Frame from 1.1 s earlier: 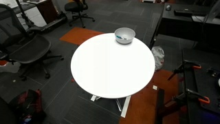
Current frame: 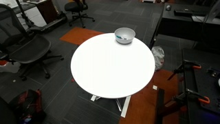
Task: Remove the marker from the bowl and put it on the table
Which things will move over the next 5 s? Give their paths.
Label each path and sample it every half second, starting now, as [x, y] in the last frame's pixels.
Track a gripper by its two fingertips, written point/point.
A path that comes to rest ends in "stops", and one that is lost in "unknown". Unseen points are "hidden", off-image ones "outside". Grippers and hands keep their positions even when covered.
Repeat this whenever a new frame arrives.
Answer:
gripper: outside outside [142, 1]/[134, 7] [135, 12]/[129, 17] [133, 19]/[127, 25] [131, 23]/[125, 29] [130, 27]/[124, 32] [129, 30]/[123, 35] [127, 32]/[122, 37] [126, 33]/[121, 39] [125, 36]/[121, 39]

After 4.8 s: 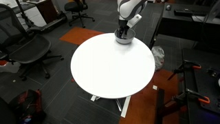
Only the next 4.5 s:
teal and black marker: [123, 39] [123, 37] [123, 35] [123, 33] [124, 31] [126, 32] [129, 41] [133, 49] [133, 54] [136, 52]
gripper: [126, 34]/[121, 39] [123, 37]/[121, 39] [123, 37]/[122, 38] [121, 31]/[120, 32] [121, 25]/[120, 26] [125, 32]/[124, 33] [129, 41]/[128, 43] [131, 48]/[130, 49] [133, 51]/[131, 52] [132, 44]/[127, 50]

